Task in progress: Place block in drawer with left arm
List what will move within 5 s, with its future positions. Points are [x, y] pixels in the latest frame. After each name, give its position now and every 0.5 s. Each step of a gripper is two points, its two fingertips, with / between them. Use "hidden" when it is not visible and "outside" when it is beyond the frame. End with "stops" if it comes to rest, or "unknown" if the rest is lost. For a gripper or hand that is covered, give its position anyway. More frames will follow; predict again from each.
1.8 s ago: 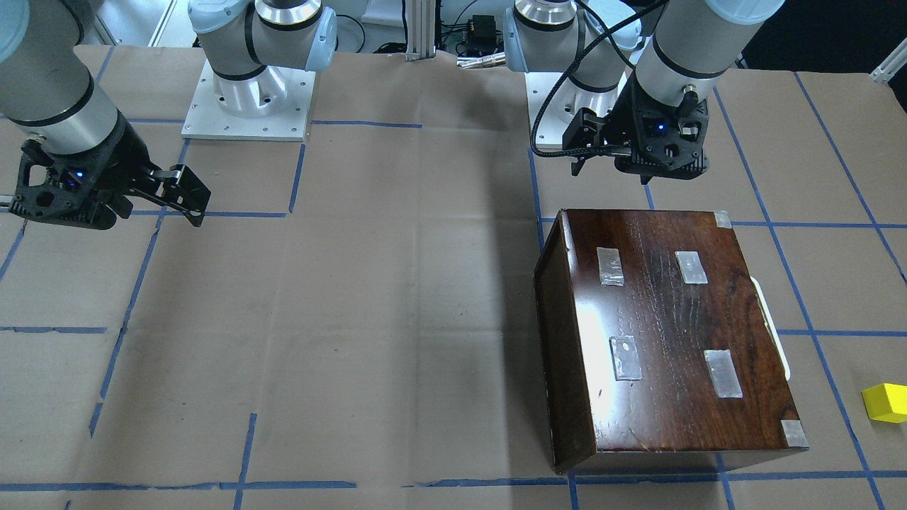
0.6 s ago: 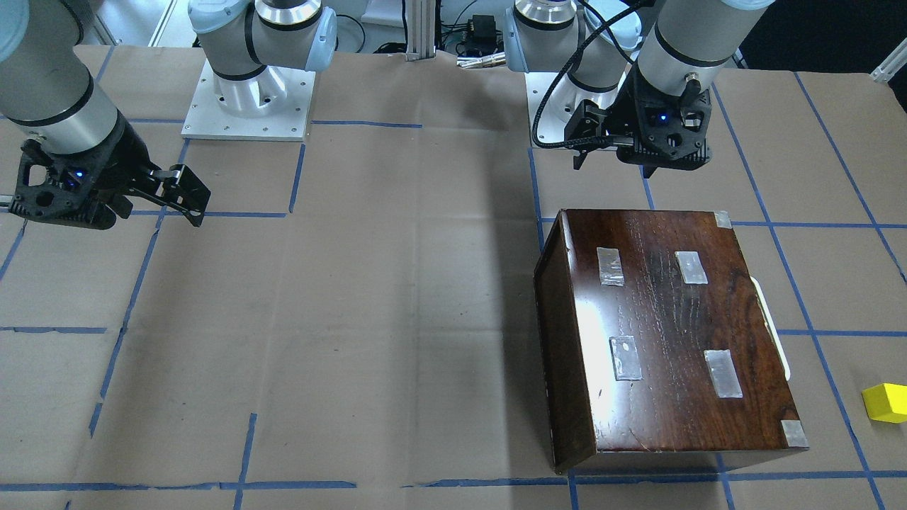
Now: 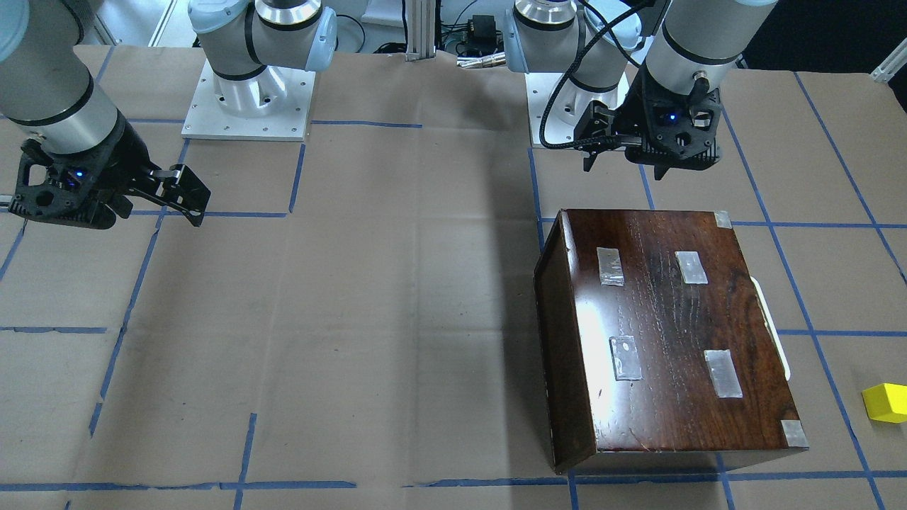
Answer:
robot's left gripper: [652, 174]/[589, 166] [687, 178]/[623, 169] [785, 185]/[724, 183] [841, 223]/[786, 221] [853, 277]/[802, 273] [847, 317]/[800, 312] [827, 329]/[781, 322] [815, 334]/[771, 327] [810, 338]/[767, 330] [807, 340]/[764, 332] [820, 334]/[774, 327]

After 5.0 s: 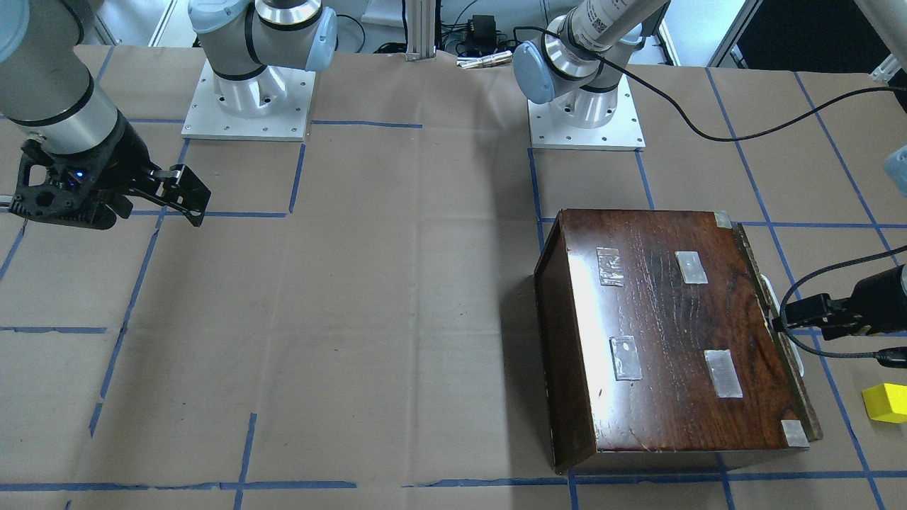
wooden drawer with white handle: [689, 337] [704, 337] [720, 337] [736, 336] [746, 336] [755, 337] [762, 337] stops
robot's left gripper: [819, 334]/[773, 327] [843, 331]/[794, 325] [855, 329]/[805, 322] [867, 332]/[817, 324] [878, 333]/[828, 325] [888, 332]/[837, 324] [900, 331]/[847, 322] outside/[867, 322] outside/[891, 337] outside/[896, 360] outside/[879, 376]

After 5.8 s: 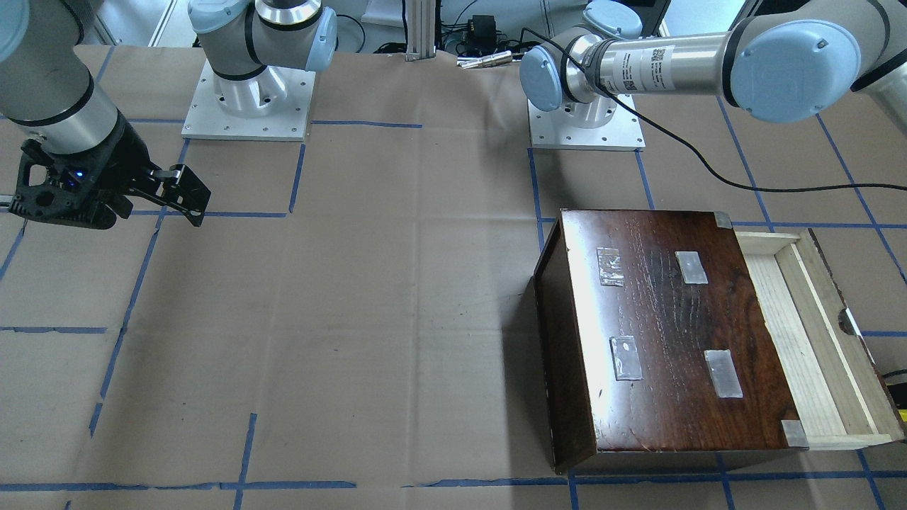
yellow block: [887, 402] [892, 392] [897, 382] hidden hidden [820, 314] [794, 328] stops
robot's left gripper: outside/[872, 404] [906, 415]/[869, 408] outside/[891, 389] outside [898, 301]/[863, 301] [829, 340]/[797, 340] [808, 342]/[778, 342] [805, 344]/[775, 344] [811, 344]/[773, 345] [835, 339]/[786, 340] [874, 304]/[812, 305]

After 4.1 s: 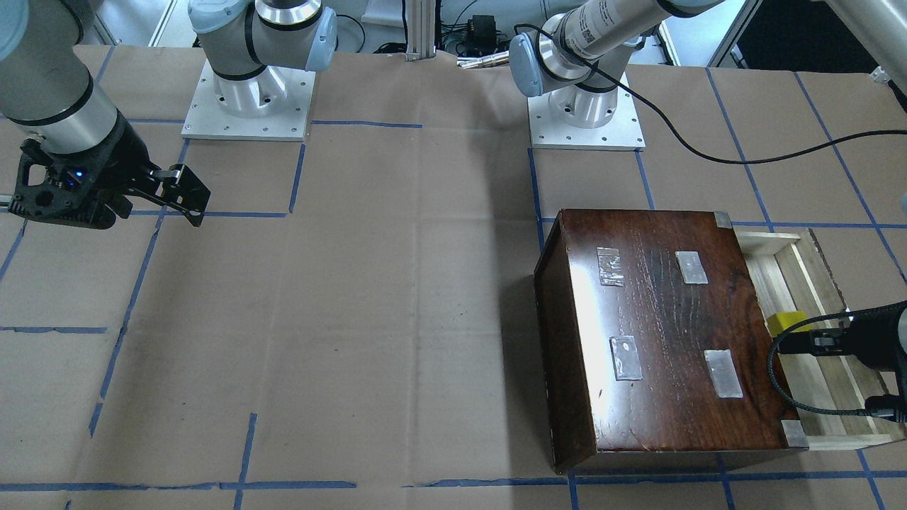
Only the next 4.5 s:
robot's left gripper: [817, 344]/[772, 344] [850, 333]/[798, 335] [853, 289]/[789, 287] [724, 246]/[659, 240] [668, 208]/[604, 208] [675, 199]/[610, 201] [661, 217]/[595, 219] [653, 221]/[588, 222] [644, 217]/[579, 216] [646, 215]/[581, 214]

